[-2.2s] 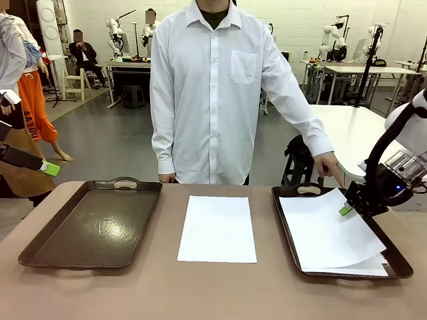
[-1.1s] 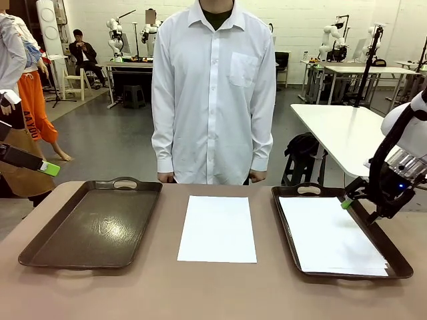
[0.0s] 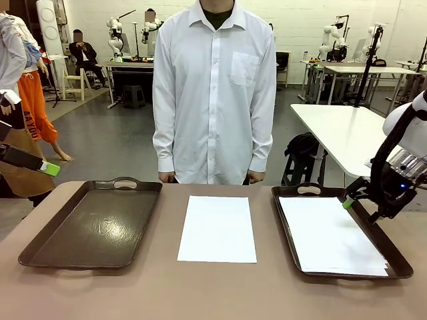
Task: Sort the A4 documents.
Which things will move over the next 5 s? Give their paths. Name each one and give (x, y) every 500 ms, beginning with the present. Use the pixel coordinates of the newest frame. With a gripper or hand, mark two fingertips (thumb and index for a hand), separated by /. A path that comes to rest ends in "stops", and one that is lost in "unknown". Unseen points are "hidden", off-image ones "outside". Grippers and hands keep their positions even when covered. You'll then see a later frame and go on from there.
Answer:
white A4 sheet: (218, 229) (218, 229) (218, 229) (218, 229) (218, 229) (218, 229) (218, 225) (220, 204) (222, 183) (221, 170) (219, 165)
hand on the left: (171, 182)/(167, 183) (171, 182)/(167, 183) (171, 182)/(167, 183) (172, 182)/(167, 183) (173, 182)/(168, 183) (176, 182)/(171, 184) (187, 177)/(181, 184) (193, 170)/(187, 175) (198, 163)/(193, 167) (200, 157)/(195, 161) (198, 154)/(192, 158)
hand on the right: (248, 177)/(251, 182) (248, 177)/(251, 182) (248, 177)/(251, 182) (248, 178)/(251, 182) (249, 178)/(252, 182) (249, 177)/(252, 182) (247, 175)/(252, 179) (246, 172)/(252, 176) (245, 169)/(252, 172) (244, 164)/(252, 167) (243, 161)/(252, 164)
robot's right gripper: (369, 222)/(345, 208) (380, 157)/(356, 153) (362, 191)/(357, 204) (377, 175)/(376, 191) (362, 171)/(366, 185) (364, 173)/(367, 185) stops

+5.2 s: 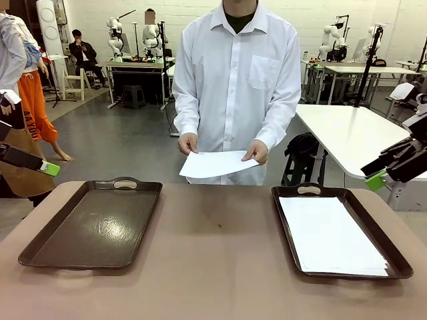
white A4 sheet: (218, 163) (220, 159) (219, 159) (219, 158) (221, 154) (222, 156) (223, 158) (221, 157) (219, 154) (217, 153) (215, 153)
hand on the left: (197, 153)/(191, 157) (197, 150)/(191, 154) (197, 150)/(191, 154) (197, 149)/(191, 153) (155, 159)/(143, 166) (132, 166)/(118, 176) (120, 171)/(104, 182) (119, 171)/(104, 183) (122, 171)/(108, 183) stops
hand on the right: (242, 160)/(252, 163) (243, 158)/(251, 163) (242, 158)/(249, 164) (243, 157)/(248, 163) (245, 155)/(248, 161) (247, 156)/(251, 160) (247, 156)/(254, 159) (244, 154)/(251, 157) (242, 152)/(250, 156) stops
robot's left gripper: (57, 171)/(42, 166) (57, 171)/(42, 166) (57, 171)/(42, 166) (57, 171)/(42, 166) (57, 171)/(42, 166) (57, 171)/(42, 166) (57, 171)/(42, 166) (58, 172)/(43, 168) (83, 167)/(66, 174) (138, 152)/(124, 171) (161, 129)/(152, 152)

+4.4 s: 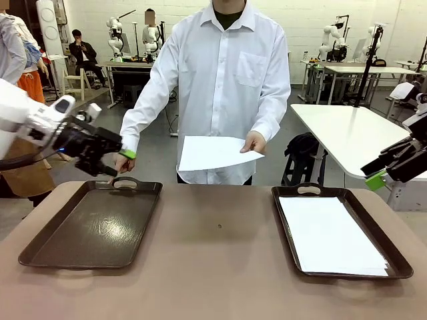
white A4 sheet: (217, 153) (215, 153) (213, 153) (213, 152) (213, 152) (213, 153) (213, 153) (213, 153) (212, 155) (208, 164) (200, 170)
hand on the right: (240, 151)/(248, 155) (239, 152)/(247, 155) (238, 151)/(247, 155) (238, 151)/(247, 155) (238, 151)/(247, 155) (238, 151)/(247, 155) (238, 151)/(247, 155) (238, 151)/(247, 155) (238, 152)/(247, 156) (242, 156)/(248, 163) (249, 167)/(253, 174)
robot's left gripper: (128, 156)/(113, 173) (156, 132)/(147, 155) (177, 128)/(171, 153) (188, 134)/(181, 159) (190, 138)/(185, 164) (194, 135)/(190, 162) (194, 141)/(193, 156) (195, 149)/(195, 151) stops

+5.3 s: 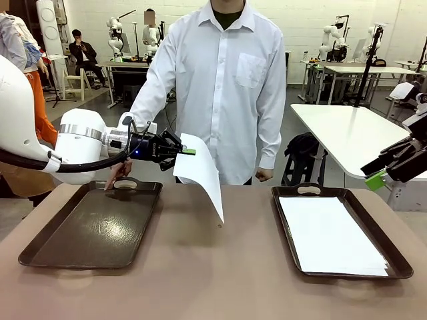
white A4 sheet: (202, 171) (185, 176) (168, 181) (151, 186) (135, 202) (124, 210) (118, 213) (111, 215) (109, 217) (108, 218) (106, 219)
hand on the left: (119, 176)/(105, 190) (120, 174)/(105, 188) (120, 173)/(106, 186) (121, 171)/(107, 183) (121, 169)/(107, 181) (122, 169)/(109, 180) (123, 169)/(111, 179) (124, 169)/(114, 178) (125, 169)/(113, 178) (124, 169)/(111, 179) (124, 169)/(109, 180)
robot's left gripper: (194, 149)/(194, 149) (194, 149)/(194, 149) (182, 150)/(182, 150) (148, 162)/(148, 162) (127, 181)/(127, 181) (116, 192)/(116, 192) (108, 198)/(107, 198) (101, 200)/(101, 200) (101, 203)/(101, 203) (100, 202)/(96, 204) (100, 198)/(87, 207)

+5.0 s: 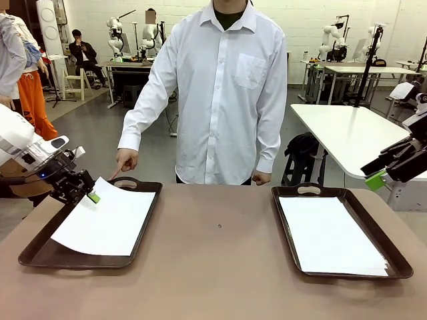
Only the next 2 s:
hand on the left: (124, 169)/(109, 180) (147, 171)/(137, 178) (169, 172)/(165, 176) (176, 177)/(172, 179) (176, 178)/(172, 180)
robot's left gripper: (100, 198)/(87, 207) (96, 200)/(75, 210) stops

